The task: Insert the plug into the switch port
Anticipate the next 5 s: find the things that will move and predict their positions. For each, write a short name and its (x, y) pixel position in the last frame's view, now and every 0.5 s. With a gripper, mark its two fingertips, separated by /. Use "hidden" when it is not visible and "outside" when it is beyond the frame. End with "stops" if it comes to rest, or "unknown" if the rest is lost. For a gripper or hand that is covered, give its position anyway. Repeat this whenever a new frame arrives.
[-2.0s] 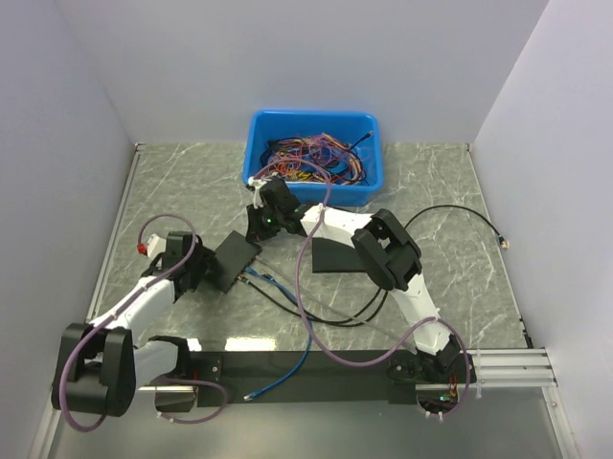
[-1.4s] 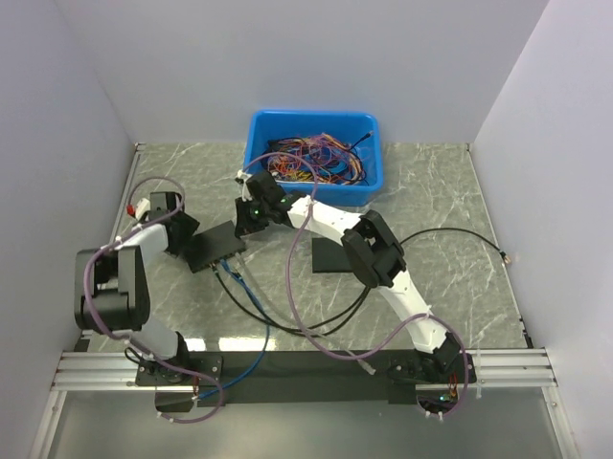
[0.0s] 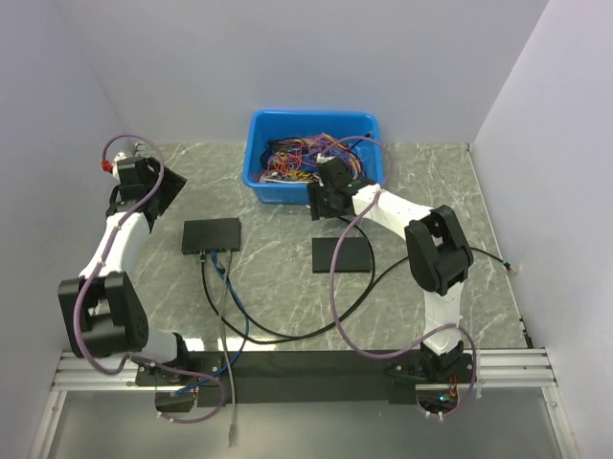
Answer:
flat black network switch: (341, 255) (341, 255) (341, 255) (341, 255) (341, 255) (341, 255) (341, 255) (340, 256) (331, 261) (323, 265) (322, 266)
robot's left gripper: (170, 198)/(183, 179) (169, 213)/(187, 195) (165, 226)/(185, 210) (163, 225)/(183, 209) (163, 225)/(183, 209) (164, 225)/(183, 210) (166, 226)/(185, 210) (166, 226)/(185, 210) (166, 226)/(185, 210) (169, 225)/(188, 210) (179, 220)/(197, 207)
robot's right gripper: (315, 216)/(334, 213) (321, 220)/(340, 217) (318, 222)/(337, 219) (323, 219)/(340, 216) (341, 229)/(361, 229) (359, 221)/(380, 223) (352, 235)/(371, 238) (358, 228)/(362, 228) (356, 229)/(356, 229) (347, 226)/(347, 226) (307, 230)/(326, 224)

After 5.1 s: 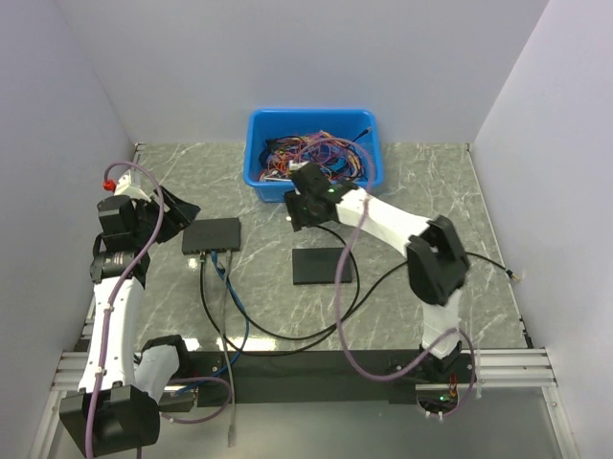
robot's right gripper: (297, 226)/(316, 220) (288, 231)/(307, 223) (292, 229)/(310, 220) (292, 228)/(310, 220) (292, 209)/(311, 202) (282, 206)/(301, 199) (283, 221)/(301, 215) (285, 225)/(300, 220) (296, 236)/(312, 231) (323, 209)/(335, 209) (330, 241)/(345, 240)

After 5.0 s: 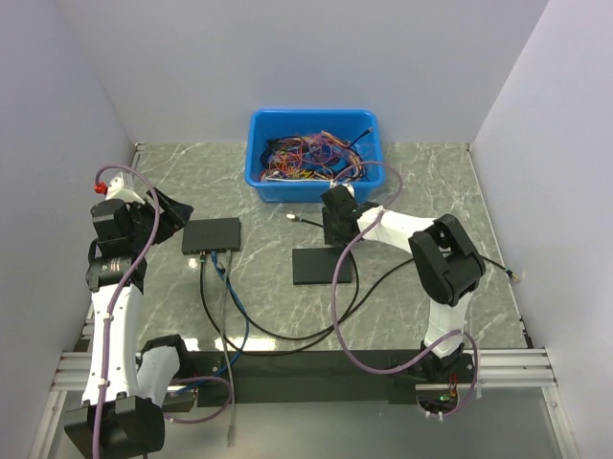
flat black network switch: (322, 266) (311, 273) stops
black cable with plug: (306, 347) (299, 351) (297, 351) (295, 358) (293, 368) (292, 367) (286, 364) (291, 370) stops
robot's left gripper: (170, 220)/(189, 207) (170, 220)/(189, 207) (171, 219)/(189, 207) (188, 211)/(203, 201) (234, 209)/(245, 203) (239, 202)/(239, 201) (229, 200)/(231, 199) (232, 221)/(234, 220) (233, 222)/(234, 221) (223, 216)/(235, 209) (223, 209)/(232, 209)
robot's right gripper: (330, 241)/(345, 239) (336, 238)/(336, 238) (333, 227)/(333, 227) (319, 232)/(319, 232) (295, 241)/(295, 241) (291, 245)/(291, 245) (265, 233)/(291, 218) (240, 244)/(264, 225) (237, 238)/(237, 238) (254, 237)/(254, 237) (252, 229)/(252, 229)

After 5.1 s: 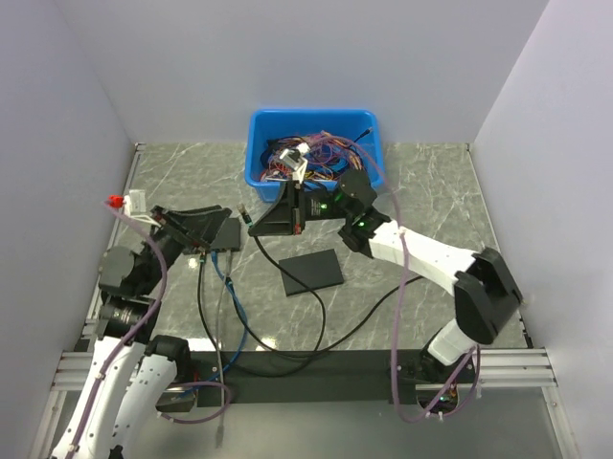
robot's right gripper: (248, 231)/(248, 231) (245, 237)/(245, 237) (240, 242)/(240, 242) (239, 242)/(239, 242) (234, 240)/(233, 242) (243, 222)/(261, 214) (235, 234)/(250, 226) (234, 232)/(245, 226) (225, 234)/(236, 227) stops

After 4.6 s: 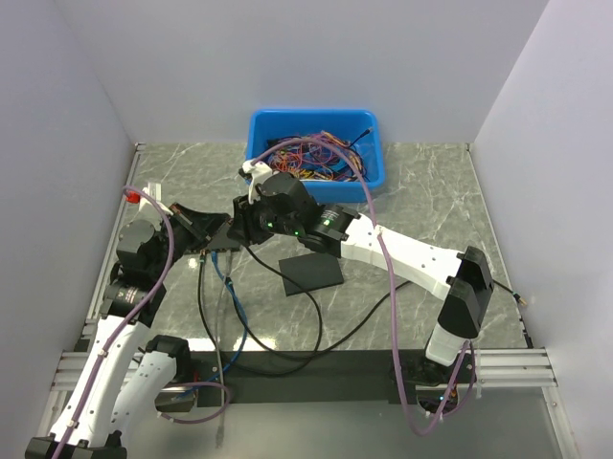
flat black network switch: (311, 273) (311, 273) (311, 273) (311, 273) (311, 273) (306, 274) (295, 275) (285, 273) (280, 273) stops
black cable with plug: (286, 372) (286, 372) (287, 372) (297, 386) (309, 392) (312, 397) (309, 400) (307, 392) (309, 397) (310, 414) (308, 424)
robot's left gripper: (226, 214)/(226, 214) (227, 216)/(227, 216) (227, 216)/(227, 216) (222, 219)/(231, 213) (236, 250)/(244, 243) (260, 263)/(267, 258) (264, 274)/(271, 271) (251, 284)/(259, 278) (243, 274)/(252, 267) (249, 242)/(258, 237) (259, 242)/(267, 238)
robot's right gripper: (228, 234)/(237, 229) (228, 233)/(237, 228) (230, 231)/(233, 230) (260, 244)/(263, 243) (335, 240)/(338, 240) (347, 259)/(350, 259) (323, 257)/(325, 257) (292, 234)/(295, 234) (330, 244)/(332, 243) (305, 281)/(307, 280) (297, 300)/(299, 298)

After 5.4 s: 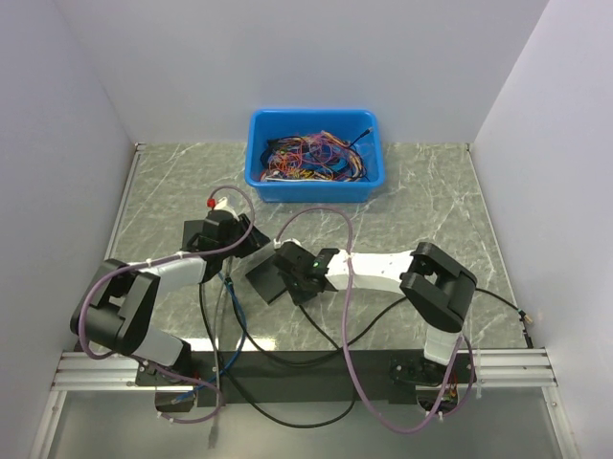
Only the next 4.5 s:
robot's right gripper: (296, 301)/(298, 300) (295, 298)/(297, 297) (292, 295)/(295, 294) (291, 295)/(293, 294) (290, 296)/(292, 295) (291, 296)/(293, 294) (292, 295)/(294, 293) (292, 293)/(294, 292) (289, 292)/(291, 290) (287, 291)/(289, 290)

